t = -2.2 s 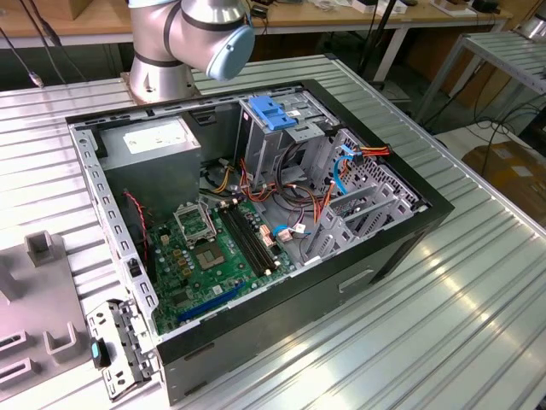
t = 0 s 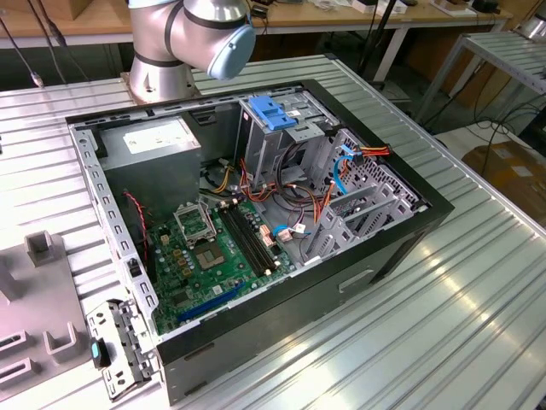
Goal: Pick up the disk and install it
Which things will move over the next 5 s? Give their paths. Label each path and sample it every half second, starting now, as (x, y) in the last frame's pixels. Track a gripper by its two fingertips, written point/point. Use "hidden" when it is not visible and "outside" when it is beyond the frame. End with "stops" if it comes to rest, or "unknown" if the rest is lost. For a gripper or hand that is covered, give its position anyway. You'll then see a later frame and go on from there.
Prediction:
hard disk in blue caddy: hidden hidden hidden (8, 125) (9, 125) (11, 123) (12, 120) (15, 110) (18, 103) (22, 99) (26, 97)

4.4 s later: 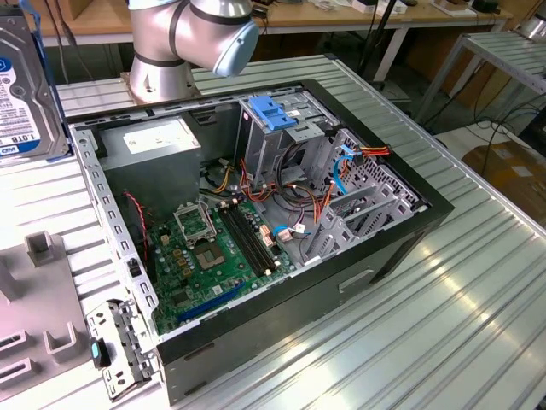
hard disk in blue caddy: (21, 99) (25, 97) (31, 97) (42, 99) (52, 101) (72, 101) (102, 97) (121, 95) (141, 92) (162, 90) (181, 87)
gripper: outside outside outside outside outside (20, 73)/(25, 91) (63, 69)/(70, 86) (83, 68)/(91, 85) (107, 66)/(116, 82) (130, 64)/(139, 80) (152, 62)/(161, 77)

